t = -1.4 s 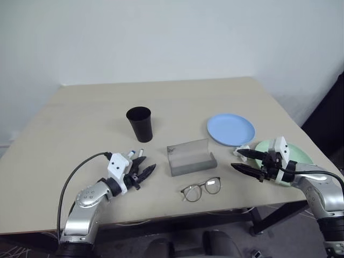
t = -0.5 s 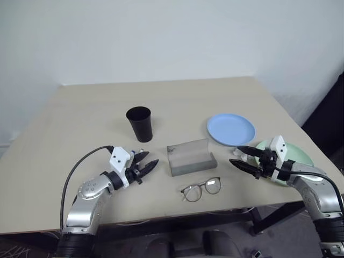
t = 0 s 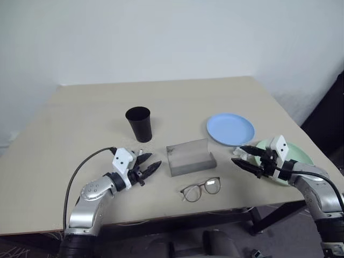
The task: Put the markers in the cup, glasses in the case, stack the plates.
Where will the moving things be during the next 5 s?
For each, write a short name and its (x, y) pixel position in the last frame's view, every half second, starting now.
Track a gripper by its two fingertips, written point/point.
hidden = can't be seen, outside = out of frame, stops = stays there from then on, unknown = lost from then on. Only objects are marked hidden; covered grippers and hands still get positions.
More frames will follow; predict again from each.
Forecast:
green plate: (284, 163) (284, 163) (284, 163) (285, 161) (288, 153) (266, 127) (247, 123) (239, 127) stops
crumpled white tissue: (243, 153) (243, 153) (243, 153) (244, 153) (247, 154) (250, 156) (251, 156) (251, 156) (251, 156) (252, 155) (249, 145)
left gripper: (152, 153)/(162, 161) (155, 153)/(165, 161) (159, 153)/(168, 161) (161, 153)/(169, 161) (161, 153)/(170, 161) (163, 151)/(171, 159) stops
right gripper: (240, 147)/(231, 159) (249, 155)/(241, 165) (259, 163)/(251, 171) (265, 166)/(260, 171) (269, 155)/(267, 157) (251, 136)/(249, 139) (236, 133)/(234, 136) (231, 132)/(225, 144) (243, 139)/(237, 154) (252, 146)/(244, 160) (250, 142)/(244, 152)

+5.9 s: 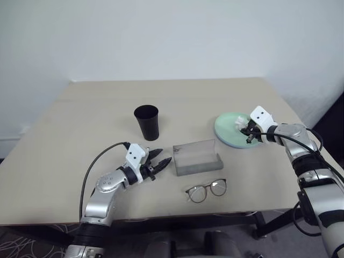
crumpled white tissue: (243, 124) (240, 135) (239, 138) stops
eyeglasses: (207, 191) (207, 191) (207, 191) (207, 191) (207, 191) (207, 191) (207, 191) (209, 191) (211, 186) (209, 177) (206, 167)
left gripper: (163, 149)/(172, 157) (161, 150)/(170, 158) (159, 148)/(168, 156) (165, 149)/(173, 159) (189, 163)/(193, 175) (204, 175)/(205, 189) (208, 180)/(208, 192) (212, 184)/(212, 191) (214, 181)/(215, 184) (212, 172)/(213, 175) (208, 162)/(209, 165)
right gripper: (242, 128)/(240, 131) (243, 123)/(234, 135) (241, 122)/(232, 137) (236, 133)/(230, 150) (234, 140)/(228, 156) (233, 145)/(228, 162) (232, 154)/(229, 171) (231, 156)/(228, 173) (231, 156)/(228, 172) stops

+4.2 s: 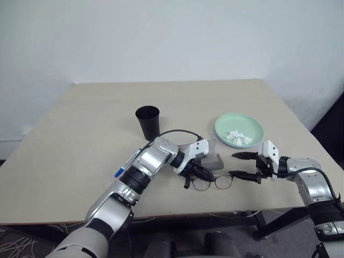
eyeglasses: (212, 183) (208, 173) (204, 163) (200, 156) (200, 161) (198, 160) (199, 161) (199, 161) (200, 162) hidden hidden
gray glasses case: (197, 158) (197, 158) (197, 158) (197, 158) (199, 159) (199, 159) (199, 159) (199, 159) (201, 163) stops
left gripper: (214, 177)/(215, 181) (210, 168)/(211, 171) (206, 158)/(208, 161) (202, 153)/(204, 156) (201, 160)/(203, 163) (203, 155)/(205, 160) (206, 140)/(208, 146) (191, 136)/(193, 139) (195, 148)/(197, 151) (198, 158)/(199, 161) (190, 135)/(192, 138)
right gripper: (231, 155)/(228, 172) (232, 154)/(228, 171) (232, 153)/(229, 170) (233, 153)/(230, 169) (233, 153)/(229, 169) (232, 153)/(228, 169) (232, 153)/(228, 169) (232, 153)/(228, 169) (233, 152)/(229, 167) (233, 147)/(229, 162) (230, 147)/(226, 161)

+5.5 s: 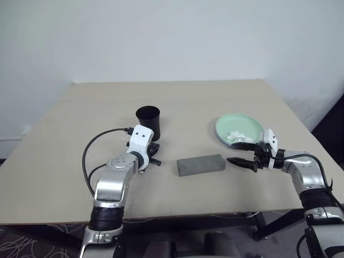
marker with black cap: (145, 161) (145, 161) (146, 161) (147, 159) (166, 144) (144, 82) hidden hidden hidden hidden hidden
left gripper: (156, 144)/(160, 145) (145, 152)/(152, 154) (148, 152)/(152, 154) (149, 148)/(153, 150) (173, 135)/(176, 137) (145, 69)/(150, 70) (144, 76)/(151, 78) (145, 83)/(155, 86) (135, 76)/(148, 79) (121, 97)/(134, 101) (127, 140)/(136, 146)
right gripper: (231, 145)/(226, 159) (230, 145)/(225, 160) (230, 147)/(225, 161) (231, 147)/(225, 160) (231, 146)/(225, 160) (231, 146)/(225, 160) (232, 142)/(227, 154) (234, 137)/(229, 148) stops

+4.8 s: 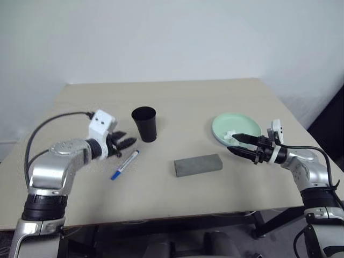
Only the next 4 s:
marker with blue cap: (125, 165) (127, 165) (146, 154) (150, 102) hidden hidden hidden (141, 124) (141, 124)
left gripper: (126, 133)/(137, 139) (129, 151)/(135, 155) (148, 149)/(153, 153) (150, 98)/(155, 100) (142, 71)/(151, 73) (139, 76)/(153, 79) (139, 85)/(155, 90) (143, 114)/(157, 123) (146, 140)/(159, 149)
right gripper: (232, 135)/(227, 147) (232, 137)/(227, 148) (232, 137)/(227, 149) (231, 137)/(226, 149) (231, 136)/(225, 148) (231, 135)/(225, 147) (233, 133)/(226, 145) (244, 135)/(237, 147) (256, 142)/(247, 152)

